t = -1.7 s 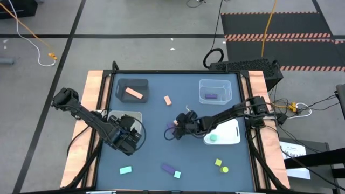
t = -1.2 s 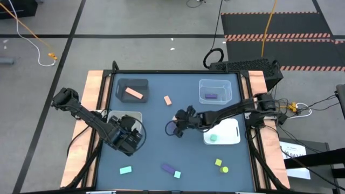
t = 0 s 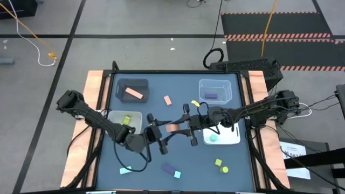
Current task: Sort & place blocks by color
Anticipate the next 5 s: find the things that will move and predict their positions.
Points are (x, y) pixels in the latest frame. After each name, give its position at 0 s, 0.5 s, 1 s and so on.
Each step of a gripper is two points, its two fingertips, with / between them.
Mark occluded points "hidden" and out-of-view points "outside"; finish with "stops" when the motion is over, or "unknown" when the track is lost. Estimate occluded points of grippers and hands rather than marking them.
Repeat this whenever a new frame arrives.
short orange block: (172, 128) (170, 121) (168, 113) hidden hidden hidden hidden (143, 89) stops
robot's left gripper: (172, 121)/(177, 131) (179, 123)/(181, 129) (177, 119)/(179, 124) (149, 88)/(153, 91) (136, 87)/(140, 88) (134, 85)/(141, 88) (150, 88)/(155, 93) (149, 105)/(152, 111) (148, 110)/(151, 116) (147, 110)/(151, 116) (151, 110)/(155, 115)
robot's right gripper: (171, 130)/(170, 125) (171, 130)/(170, 125) (182, 129)/(181, 113) (185, 122)/(188, 110) (189, 110)/(192, 99) (183, 106)/(189, 97) (167, 104)/(175, 97) (163, 102)/(172, 95) (165, 102)/(172, 96) (170, 103)/(172, 100) (167, 105)/(169, 101)

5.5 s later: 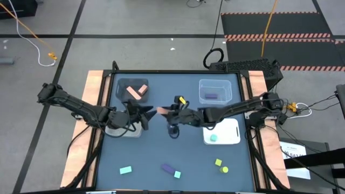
flat orange block: (163, 111) (160, 111) (161, 108) (158, 114) (156, 99) (142, 89) (141, 90) (141, 91) (139, 93) (137, 95) (136, 95)
robot's left gripper: (154, 107)/(157, 111) (160, 110)/(162, 113) (161, 108)/(162, 110) (159, 113)/(158, 115) (157, 97)/(159, 99) (137, 88)/(140, 89) (135, 90)/(137, 91) (132, 87)/(139, 90) (137, 85)/(144, 88) (141, 92)/(146, 96) (144, 103)/(148, 109)
robot's right gripper: (161, 112)/(162, 108) (159, 112)/(160, 108) (169, 117)/(172, 106) (183, 119)/(188, 110) (181, 123)/(186, 114) (174, 128)/(178, 119) (173, 127)/(178, 118) (173, 127)/(178, 118) (174, 128)/(179, 121) (168, 132)/(173, 125) (172, 132)/(174, 129)

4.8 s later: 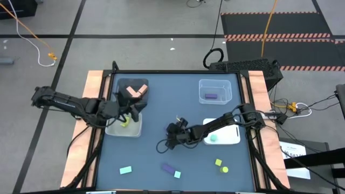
purple block: (170, 129) (173, 120) (177, 112) (185, 105) (193, 102) (201, 99) (210, 96) stops
long mint block: (126, 170) (126, 170) (126, 170) (126, 170) (126, 170) (126, 170) (126, 170) (126, 170) (126, 170) (129, 169) (144, 162)
robot's left gripper: (143, 98)/(148, 104) (145, 109)/(148, 115) (152, 116)/(155, 123) (160, 115)/(164, 122) (161, 112)/(165, 119) (165, 125)/(167, 132) (154, 152)/(154, 159) (125, 170)/(128, 176) (123, 167)/(126, 174) (124, 166)/(127, 172) (140, 165)/(142, 169)
robot's right gripper: (168, 133)/(172, 128) (173, 129)/(174, 127) (176, 108)/(178, 105) (182, 106)/(184, 103) (205, 91)/(207, 90) (208, 91)/(214, 87) (205, 94)/(213, 88) (205, 93)/(214, 87) (204, 95)/(212, 90) stops

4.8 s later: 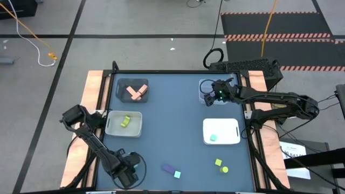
long mint block: (133, 167) (162, 155) (185, 136) (188, 124) (187, 114) (183, 108) (178, 102) (177, 102) (181, 104) (183, 101) (195, 94)
robot's left gripper: (130, 165)/(132, 169) (162, 153)/(163, 158) (188, 131)/(189, 137) (192, 122)/(193, 127) (187, 111)/(189, 115) (182, 104)/(185, 108) (178, 100)/(181, 104) (176, 100)/(179, 103) (180, 101)/(184, 105) (180, 100)/(184, 104) (177, 98)/(185, 107)
robot's right gripper: (204, 95)/(212, 90) (203, 97)/(211, 92) (201, 101)/(208, 95) (194, 98)/(199, 91) (196, 110)/(195, 101) (187, 111)/(189, 100) (179, 107)/(184, 96) (180, 107)/(184, 97) (180, 106)/(184, 97) (182, 100)/(183, 98) (192, 91)/(193, 90)

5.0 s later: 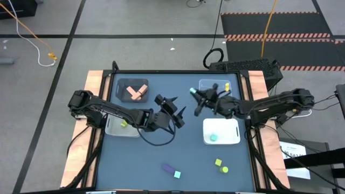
long mint block: (194, 93) (203, 113) (223, 132) (229, 139) (230, 141) hidden (230, 141) stops
yellow-green cylinder: (224, 170) (224, 170) (224, 170) (224, 170) (224, 170) (224, 170) (224, 170) (224, 170) (224, 171) (217, 167) (206, 175)
robot's left gripper: (177, 98)/(185, 106) (171, 100)/(179, 108) (168, 101)/(177, 109) (168, 104)/(177, 111) (169, 111)/(177, 119) (168, 120)/(176, 128) (168, 123)/(176, 131) stops
robot's right gripper: (190, 92)/(191, 91) (201, 111)/(201, 110) (214, 129)/(215, 129) (216, 133)/(219, 130) (207, 141)/(208, 136) (206, 157)/(204, 150) (224, 169)/(225, 164) (226, 172)/(226, 165) (223, 170)/(221, 162) (220, 167)/(218, 159) (218, 166)/(218, 158)

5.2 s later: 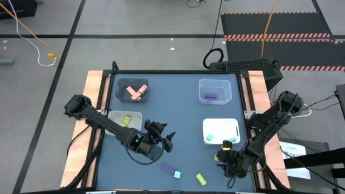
yellow-green cylinder: (201, 179) (195, 184) (197, 183) (199, 181) stops
yellow-green square block: (217, 158) (216, 156) (216, 156) (216, 156) (213, 155) (207, 153) (199, 141) (191, 129) (186, 118) (186, 115) (186, 115)
robot's left gripper: (168, 124)/(176, 132) (167, 124)/(175, 132) (167, 127)/(175, 135) (167, 127)/(175, 135) (167, 127)/(175, 135) (167, 127)/(175, 135) (169, 125)/(176, 135) (178, 120)/(185, 130) (179, 115)/(187, 125) (185, 110)/(190, 117) (188, 114)/(189, 116)
robot's right gripper: (217, 166)/(217, 157) (216, 164)/(215, 156) (216, 160)/(216, 152) (216, 160)/(216, 152) (219, 164)/(218, 160) (209, 156)/(208, 151) (201, 142)/(201, 137) (189, 129)/(190, 125) (185, 117)/(187, 113) (185, 115)/(187, 112) (186, 114)/(190, 106)

